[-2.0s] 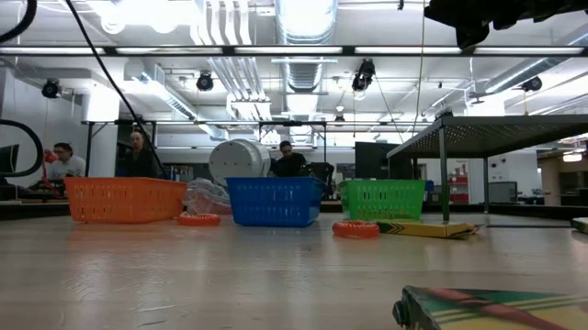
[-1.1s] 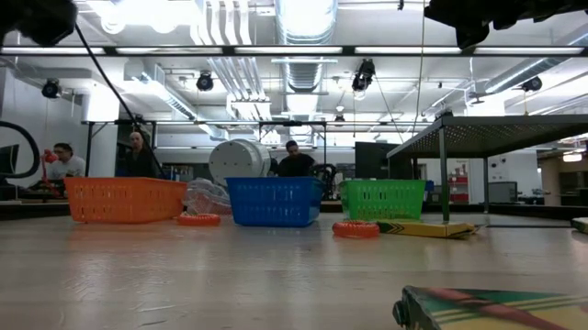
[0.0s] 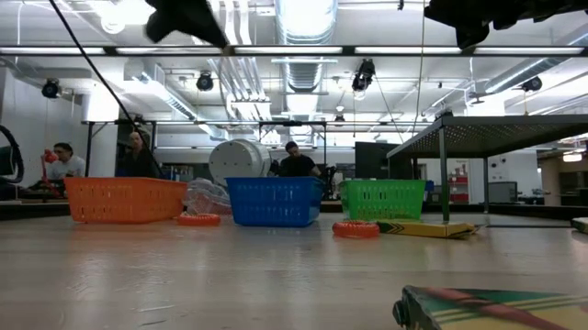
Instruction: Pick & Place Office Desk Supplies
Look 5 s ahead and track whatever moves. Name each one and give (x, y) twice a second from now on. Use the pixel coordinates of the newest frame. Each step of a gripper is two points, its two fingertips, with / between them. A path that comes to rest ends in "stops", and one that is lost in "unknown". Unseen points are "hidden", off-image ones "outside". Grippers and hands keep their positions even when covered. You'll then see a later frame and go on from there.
gold bead necklace: (223, 95) (285, 79) (322, 68) (366, 111) (377, 137) (369, 163) (361, 188) (368, 202) (374, 209) (376, 212) (379, 215)
robot's left gripper: (229, 45)/(229, 45) (285, 24)/(285, 24) (306, 16)/(306, 16) (363, 52)/(363, 52) (382, 88)/(382, 88) (373, 114)/(373, 114) (362, 138)/(362, 138) (373, 181)/(373, 181) stops

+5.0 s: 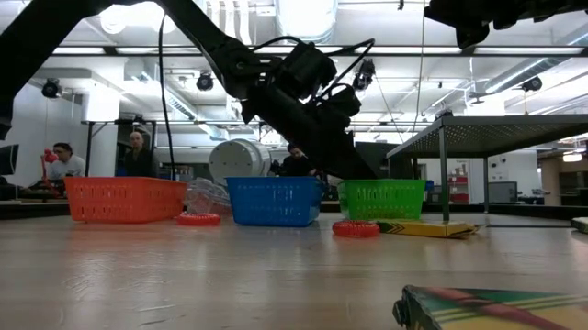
robot's left gripper: (371, 182)/(375, 180) (374, 143)/(379, 141) (358, 106)/(360, 101) (303, 78)/(303, 74) (299, 58)/(305, 47) (337, 54)/(355, 42) (379, 76)/(409, 62) (410, 109)/(451, 105) (447, 150)/(496, 158) (473, 171)/(515, 185) (414, 102)/(445, 100)

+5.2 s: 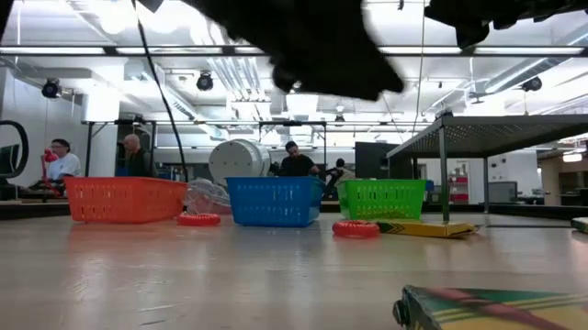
robot's left gripper: (372, 97)/(394, 89) (310, 97)/(313, 83) (273, 79)/(270, 65) (236, 39)/(225, 23) (224, 41)/(211, 27) (224, 44)/(211, 31) (221, 51)/(208, 40) stops
robot's right gripper: (429, 7)/(425, 12) (429, 8)/(425, 13) (429, 8)/(425, 13) (429, 8)/(425, 13) (429, 8)/(424, 13) (429, 7)/(425, 13) outside outside outside outside (464, 73)/(458, 71)

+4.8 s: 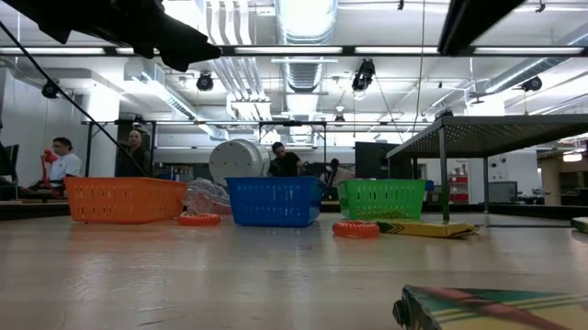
yellow crayon box with red lettering: (501, 312) (501, 312) (476, 310) (451, 307) (435, 306) stops
robot's right gripper: (449, 53)/(444, 52) (508, 116)/(499, 110) (524, 213)/(514, 201) (539, 158)/(517, 137) (527, 184)/(502, 163) (506, 218)/(481, 195) (481, 238)/(458, 216) (470, 238)/(451, 218) (472, 241)/(461, 230) (468, 238)/(465, 235) (463, 233)/(463, 232)

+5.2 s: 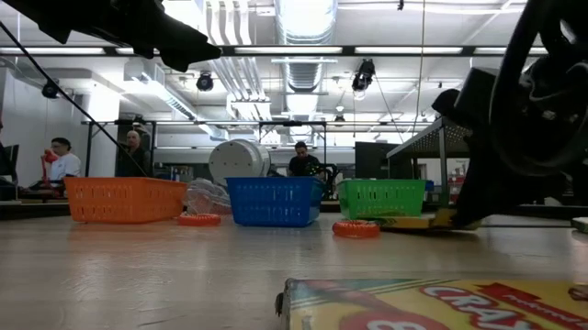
yellow and green crayon box: (415, 222) (400, 196) (380, 133) (362, 80) (345, 67) (319, 84) (291, 97) (293, 143) (302, 165) (300, 174) (298, 180)
robot's left gripper: (220, 54)/(207, 42) (220, 54)/(207, 42) (220, 53)/(207, 42) (220, 53)/(207, 42) (220, 54)/(207, 42) (220, 54)/(207, 42) (220, 54)/(207, 42) (220, 55)/(206, 44) (219, 58)/(205, 47) (217, 62)/(203, 51) (217, 64)/(202, 53)
robot's right gripper: (455, 223)/(455, 223) (435, 179)/(435, 179) (405, 91)/(405, 91) (384, 39)/(384, 39) (372, 19)/(372, 19) (337, 50)/(337, 50) (312, 69)/(312, 69) (309, 107)/(309, 107) (313, 137)/(313, 137) (304, 146)/(304, 146) (300, 151)/(300, 151)

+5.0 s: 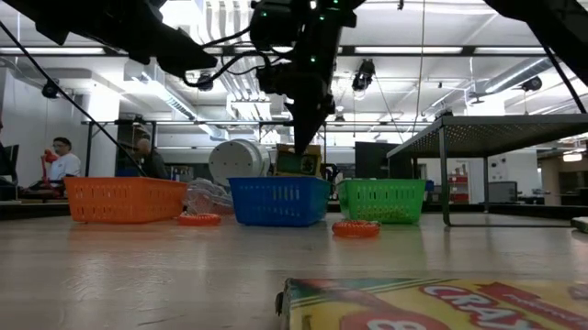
yellow and green crayon box: (298, 180) (302, 185) (300, 182) (302, 183) (302, 183) (303, 185) (301, 192) (294, 211) stops
robot's left gripper: (217, 64)/(202, 53) (215, 66)/(201, 56) (215, 66)/(201, 56) (215, 66)/(201, 56) (215, 66)/(201, 56) (215, 66)/(201, 56) (215, 66)/(201, 56) (215, 67)/(200, 58) (213, 71)/(198, 62) (213, 71)/(198, 62) (211, 75)/(195, 66)
robot's right gripper: (300, 151)/(300, 151) (302, 156)/(302, 156) (301, 152)/(301, 152) (303, 154)/(303, 154) (303, 155)/(303, 155) (302, 155)/(302, 154) (300, 154)/(302, 154) (295, 133)/(298, 134) (292, 80)/(295, 80) (309, 39)/(310, 40) (362, 3)/(351, 2)

